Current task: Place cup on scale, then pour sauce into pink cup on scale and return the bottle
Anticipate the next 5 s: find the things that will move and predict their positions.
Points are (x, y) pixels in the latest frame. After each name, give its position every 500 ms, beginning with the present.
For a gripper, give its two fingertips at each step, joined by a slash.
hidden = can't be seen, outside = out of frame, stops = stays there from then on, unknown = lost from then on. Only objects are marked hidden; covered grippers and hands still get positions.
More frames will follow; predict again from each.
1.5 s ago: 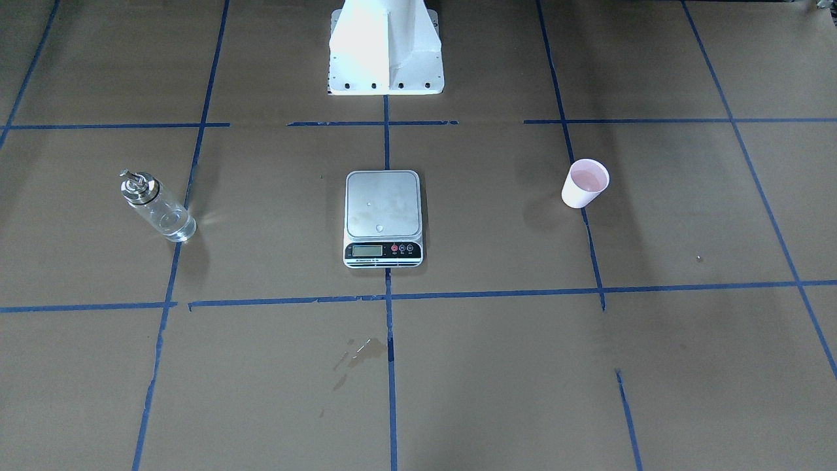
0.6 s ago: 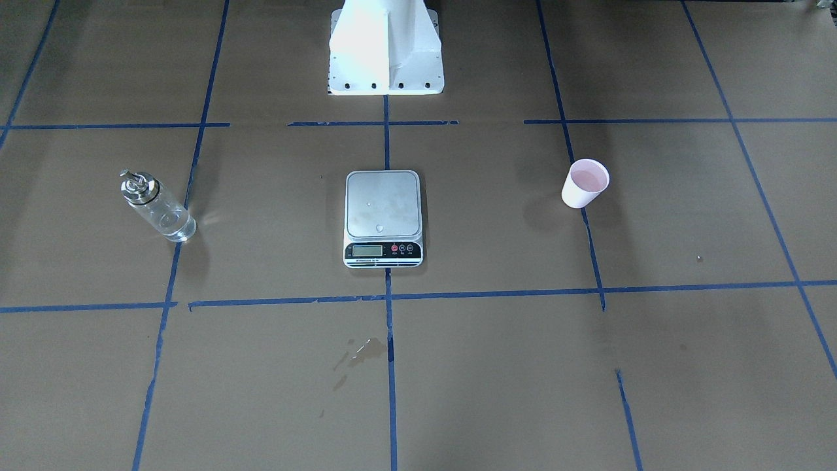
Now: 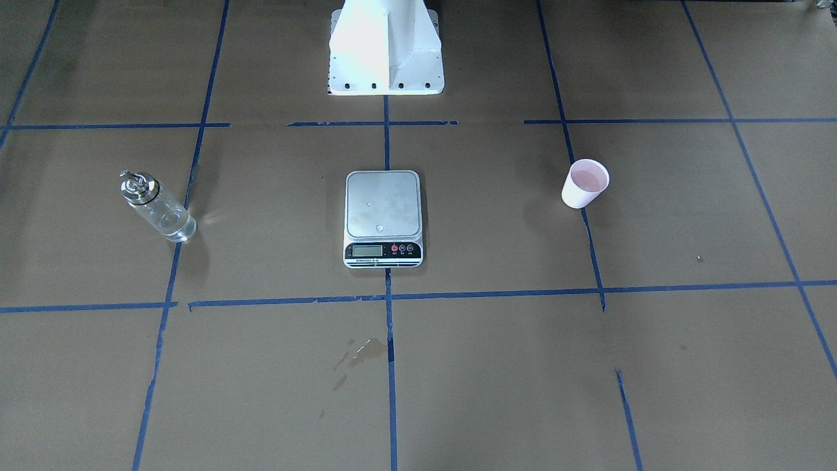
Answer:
pink cup: (585, 183) (585, 183) (585, 183) (585, 183) (585, 183) (585, 183) (577, 185) (570, 186) (530, 191) (443, 201) (404, 198)
robot's left gripper: outside outside (763, 200)/(715, 173) (639, 185)/(598, 172) (626, 188)/(600, 182) (623, 188)/(598, 183) (609, 187)/(603, 186) (604, 184)/(603, 184) (567, 198)/(566, 198) (466, 206)/(465, 206) (418, 196)/(416, 196)

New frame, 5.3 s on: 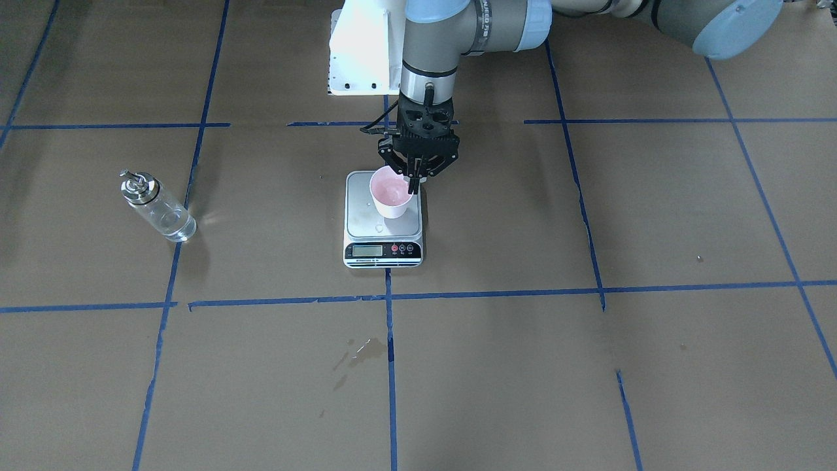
robot's left gripper: (412, 193)/(411, 192) (410, 192)/(409, 192) (408, 190)/(407, 190) (405, 190)/(403, 190) (410, 190)/(395, 188) (434, 178)/(384, 171) (489, 187)/(436, 177) (651, 222)/(590, 208) outside/(803, 214) outside outside
robot's right gripper: outside outside outside outside outside outside outside outside outside (49, 156)/(3, 170) (98, 118)/(50, 128)

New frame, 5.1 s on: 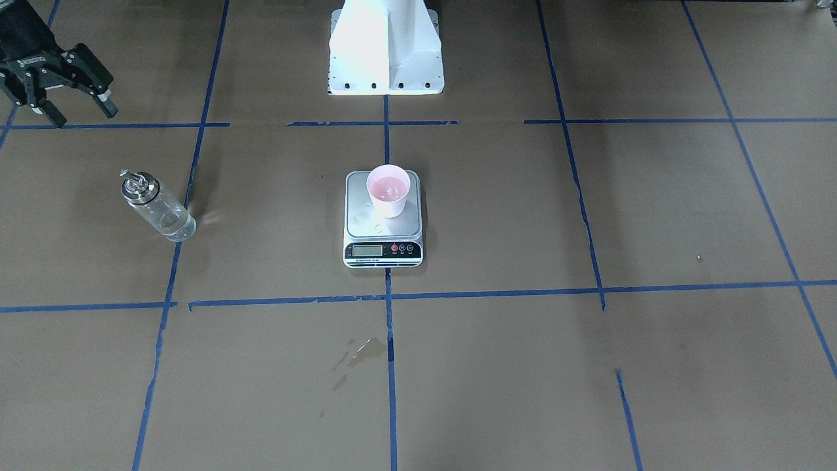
clear glass bottle with metal spout: (160, 208) (160, 208) (160, 208) (160, 208) (160, 208) (160, 208) (158, 208) (156, 208) (146, 208) (131, 208) (123, 208)
robot's right gripper: (103, 119)/(54, 128) (144, 150)/(94, 153) (172, 192)/(124, 194) (181, 200)/(133, 203) (182, 203)/(133, 205) (180, 206)/(131, 208) (182, 208)/(132, 211) (176, 214)/(130, 216) (165, 217)/(128, 219) (144, 218)/(99, 221) (141, 224)/(94, 227)

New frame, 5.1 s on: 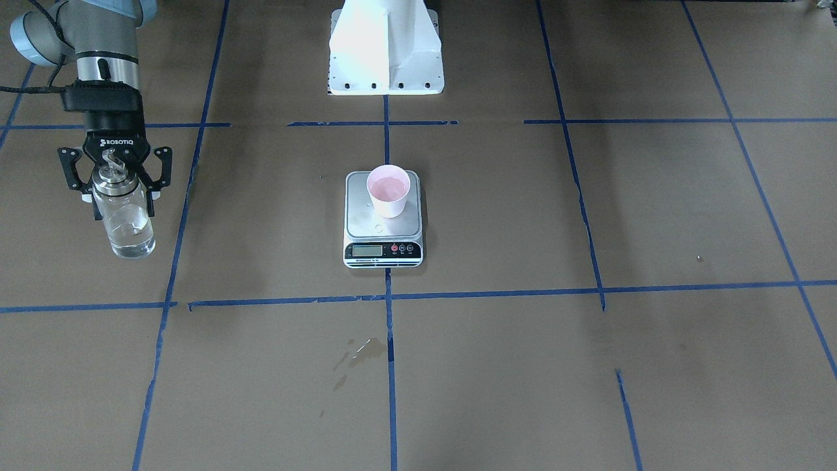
clear glass bottle with metal spout: (123, 208) (182, 200) (242, 193) (281, 186) (293, 187) (297, 203) stops
robot's right gripper: (141, 224)/(94, 228) (185, 236)/(141, 237) (263, 218)/(230, 214) (284, 197)/(263, 188) (294, 200)/(279, 190) (296, 218)/(284, 208) (296, 226)/(288, 216) (296, 225)/(295, 212) stops

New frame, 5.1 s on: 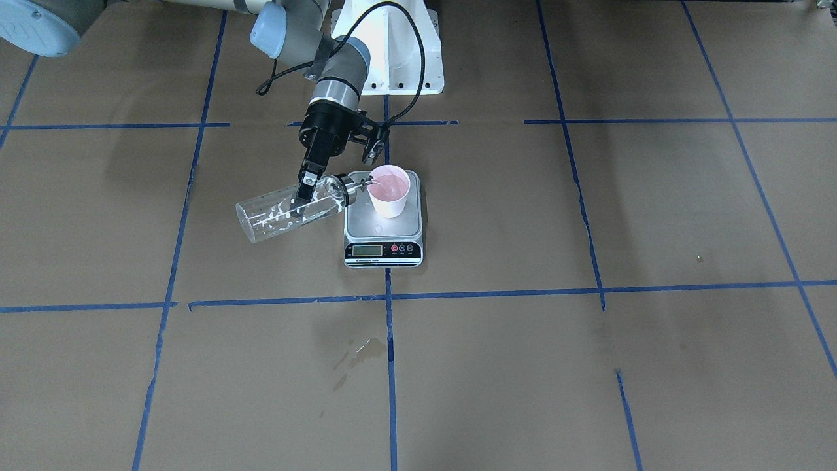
clear glass bottle with metal spout: (296, 208) (296, 208) (296, 208) (294, 208) (293, 207) (295, 202) (299, 194) (302, 186) (286, 185) (256, 190) (220, 197)
robot's right gripper: (291, 225)/(297, 211) (291, 225)/(297, 211) (291, 225)/(297, 211) (290, 225)/(296, 211) (290, 225)/(295, 211) (290, 218)/(287, 204) (304, 210)/(284, 200) (316, 202)/(280, 203) (317, 194)/(278, 200) (245, 205)/(207, 210) (206, 214)/(168, 217)

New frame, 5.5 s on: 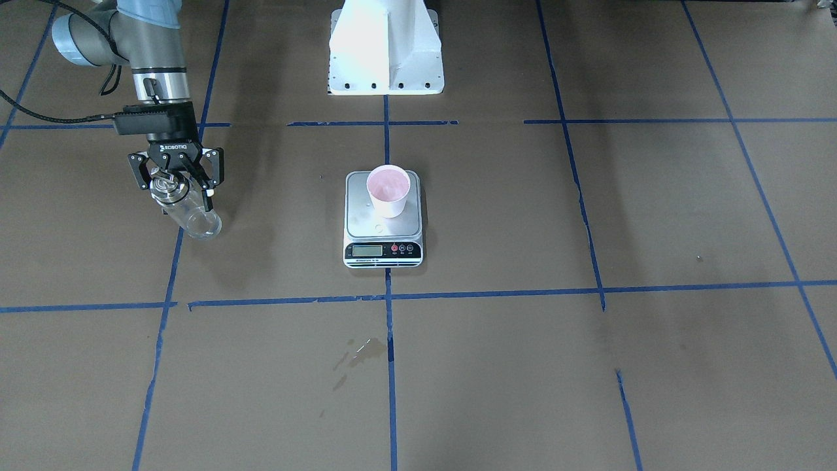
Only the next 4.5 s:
robot's right gripper: (202, 215)/(165, 218) (196, 218)/(159, 220) (196, 219)/(159, 220) (198, 218)/(156, 219) (202, 214)/(149, 216) (200, 211)/(149, 212) (203, 191)/(153, 194) (195, 173)/(146, 175) (132, 187)/(76, 190) outside

